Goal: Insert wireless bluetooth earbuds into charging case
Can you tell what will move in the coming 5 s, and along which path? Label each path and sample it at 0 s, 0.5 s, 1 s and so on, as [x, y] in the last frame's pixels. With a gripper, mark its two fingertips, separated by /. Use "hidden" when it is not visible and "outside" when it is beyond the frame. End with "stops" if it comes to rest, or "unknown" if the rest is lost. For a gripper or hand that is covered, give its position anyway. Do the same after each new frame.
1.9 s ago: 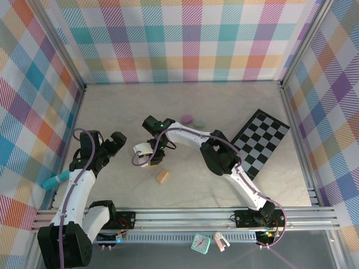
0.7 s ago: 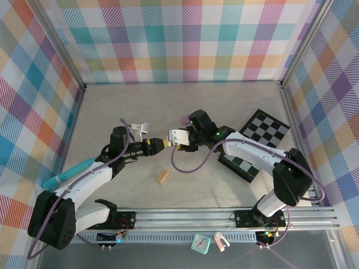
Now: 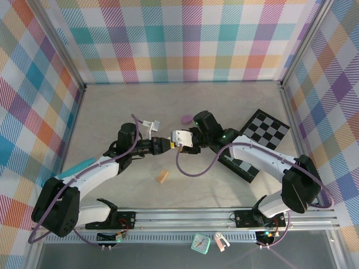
white earbud charging case: [176, 143] [178, 146] [181, 149] [182, 149] [183, 148] [183, 147] [183, 147] [183, 146] [183, 147] [182, 146] [179, 145]
robot's left gripper: [174, 143]/[176, 143] [177, 145]/[178, 149] [181, 148]/[182, 152] [183, 148]/[183, 153] [184, 147]/[184, 151] [183, 147]/[184, 154] [183, 148]/[184, 152] [182, 147]/[183, 151] [183, 149]/[183, 153] [182, 148]/[182, 151] [178, 146]/[179, 150]
robot's right gripper: [179, 146]/[179, 136] [187, 149]/[189, 129] [187, 149]/[189, 136] [186, 151]/[186, 139] [186, 149]/[186, 145] [187, 149]/[187, 145] [187, 150]/[187, 144] [187, 146]/[189, 137] [188, 139]/[193, 126] [190, 142]/[199, 121] [209, 116]/[225, 114]

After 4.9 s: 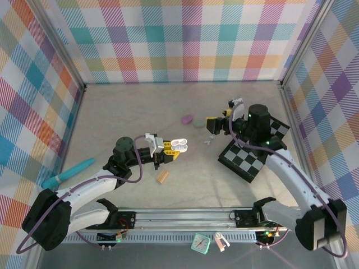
white earbud charging case: [179, 145] [178, 143] [178, 143] [178, 143] [178, 143] [179, 143] [179, 142] [181, 138] stops
robot's left gripper: [178, 147]/[179, 151] [178, 145]/[179, 148] [178, 145]/[179, 149] [178, 145]/[179, 149] [178, 145]/[179, 149] [178, 145]/[179, 149] [178, 144]/[180, 147] [181, 140]/[182, 143] stops
robot's right gripper: [208, 117]/[224, 111] [210, 128]/[221, 132] [210, 139]/[216, 142] [208, 141]/[212, 143] [208, 141]/[211, 142] [210, 138]/[213, 139] [207, 127]/[210, 126] [193, 129]/[196, 126] [187, 130]/[189, 127] [182, 132]/[184, 129] [181, 133]/[183, 130]

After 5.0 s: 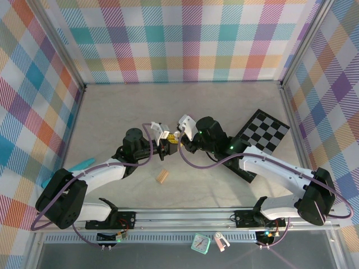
white earbud charging case: [181, 137] [181, 137] [181, 136] [180, 136] [179, 139] [178, 142] [178, 142] [178, 142] [167, 130] [163, 127] [163, 127]
white wireless earbud: hidden hidden hidden [183, 137] [182, 141] [182, 143] [182, 144] [181, 143] [170, 131] [166, 127] [166, 127]
white wireless earbud: hidden hidden hidden hidden [212, 137] [212, 137] [212, 137] [211, 137] hidden [205, 149] [205, 149]
robot's left gripper: [181, 139]/[182, 141] [181, 138]/[182, 141] [181, 138]/[182, 140] [181, 137]/[182, 140] [178, 141]/[179, 145] [178, 143]/[179, 147] [178, 144]/[179, 148] [177, 144]/[178, 147] [167, 133]/[169, 136] [162, 129]/[165, 132] [162, 129]/[165, 132]
robot's right gripper: [181, 133]/[183, 130] [180, 134]/[183, 131] [180, 136]/[185, 130] [190, 133]/[201, 122] [212, 120]/[225, 121] [207, 126]/[219, 128] [212, 132]/[216, 133] [212, 134]/[214, 134] [205, 143]/[209, 142] [201, 142]/[208, 140] [200, 142]/[208, 141]

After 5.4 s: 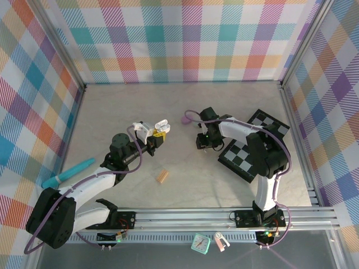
white earbud charging case: [162, 127] [161, 126] [159, 126] [159, 126] [159, 126] [159, 127] [164, 130] [169, 133] [173, 136] stops
white wireless earbud: [165, 127] [164, 127] [163, 127] [163, 127] [163, 127] [163, 127] [167, 131] [172, 134] [177, 136] stops
robot's left gripper: [162, 129]/[165, 132] [160, 129]/[162, 131] [159, 129]/[162, 131] [159, 129]/[162, 131] [159, 129]/[162, 131] [160, 129]/[162, 131] [161, 130]/[163, 132] [170, 137]/[172, 140] [174, 138]/[175, 141] stops
robot's right gripper: [201, 146]/[207, 145] [201, 147]/[208, 146] [200, 146]/[206, 145] [200, 148]/[205, 147] [201, 149]/[206, 147] [202, 149]/[206, 148] [204, 145]/[207, 144] [197, 133]/[201, 132] [187, 130]/[190, 128] [183, 128]/[186, 126] [181, 132]/[184, 130]

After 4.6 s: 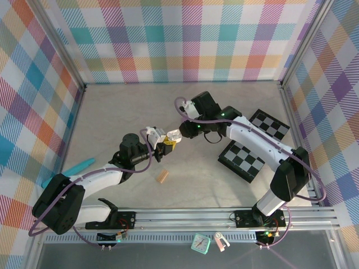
robot's right gripper: [182, 129]/[186, 127] [181, 132]/[184, 130] [178, 134]/[185, 130] [177, 133]/[185, 129] [178, 134]/[186, 130] [176, 138]/[184, 134] [172, 138]/[180, 134] [179, 129]/[187, 125] [176, 122]/[187, 119] [176, 129]/[188, 125] [183, 138]/[194, 127]

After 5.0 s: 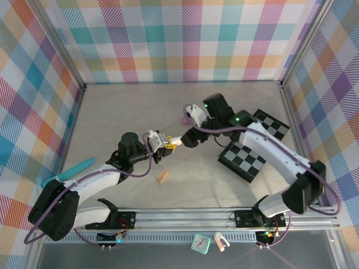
white earbud charging case: [176, 141] [178, 145] [181, 149] [182, 145] [183, 141] [181, 145] stops
robot's left gripper: [175, 141]/[177, 144] [180, 147]/[181, 151] [181, 148]/[181, 152] [180, 147]/[181, 151] [167, 143]/[175, 158] [162, 144]/[174, 162] [158, 143]/[170, 161] [148, 140]/[163, 155] [122, 131]/[142, 137] [120, 135]/[139, 139] [116, 127]/[135, 128]
robot's right gripper: [183, 138]/[194, 127] [190, 149]/[190, 135] [185, 150]/[184, 140] [184, 148]/[183, 144] [186, 141]/[187, 137] [183, 145]/[185, 143] [180, 144]/[183, 143] [182, 139]/[196, 133] [221, 127]/[240, 122] [238, 130]/[258, 129] [238, 130]/[257, 130]

